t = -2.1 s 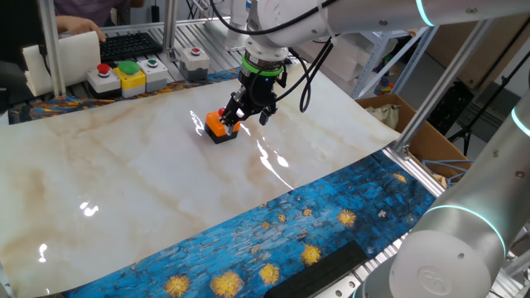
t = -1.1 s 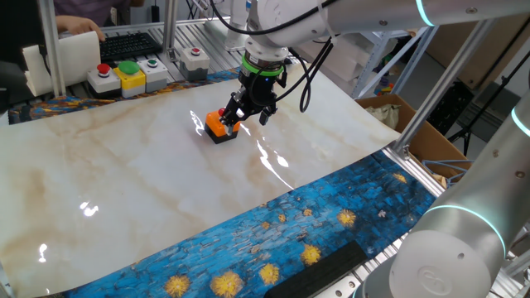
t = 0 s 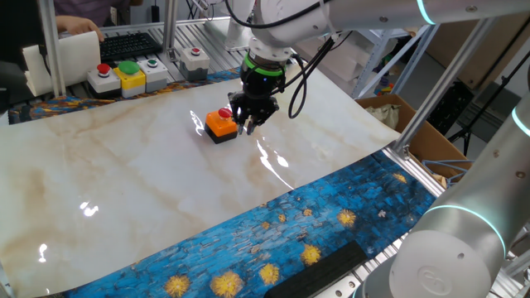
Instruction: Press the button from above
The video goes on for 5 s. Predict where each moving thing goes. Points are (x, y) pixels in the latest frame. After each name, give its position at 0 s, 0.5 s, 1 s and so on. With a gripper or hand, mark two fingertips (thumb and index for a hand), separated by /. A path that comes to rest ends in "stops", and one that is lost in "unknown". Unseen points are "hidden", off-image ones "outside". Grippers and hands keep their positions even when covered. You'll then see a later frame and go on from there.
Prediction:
human hand: (89, 36)/(103, 41) (89, 36)/(103, 41) (89, 36)/(103, 41) (89, 36)/(103, 43) (89, 36)/(103, 45) (90, 36)/(105, 45) (90, 36)/(105, 45) (90, 36)/(105, 45) (91, 36)/(106, 44) (79, 32)/(91, 34) (66, 27)/(75, 25)

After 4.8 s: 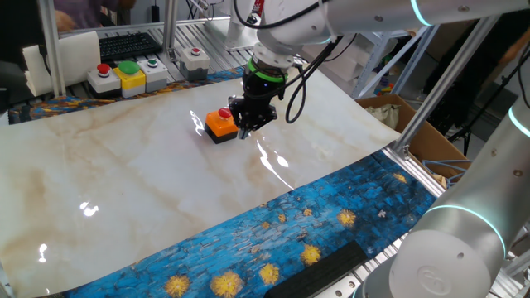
gripper: (240, 137)/(240, 137) (242, 136)/(242, 136) (242, 135)/(242, 135) (243, 135)/(243, 135) (246, 134)/(246, 134) (243, 126)/(243, 126) (241, 119)/(241, 119) (242, 112)/(242, 112) (241, 103)/(241, 103) (237, 97)/(237, 97) (230, 92)/(230, 92)

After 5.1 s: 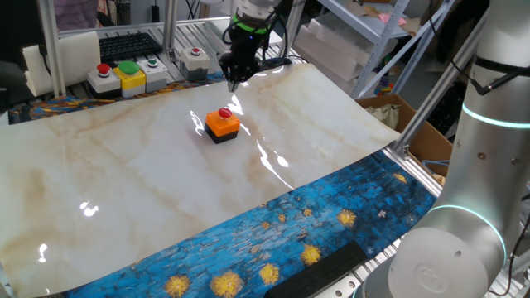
gripper: (230, 90)/(230, 90) (229, 90)/(229, 90) (227, 97)/(227, 97) stops

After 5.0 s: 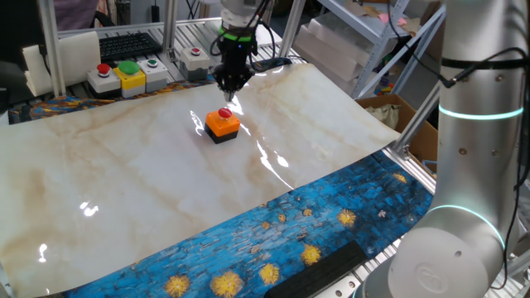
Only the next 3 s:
gripper: (227, 101)/(227, 101) (224, 99)/(224, 99) (226, 101)/(226, 101) (225, 106)/(225, 106) (222, 112)/(222, 112) (222, 112)/(222, 112) (227, 110)/(227, 110)

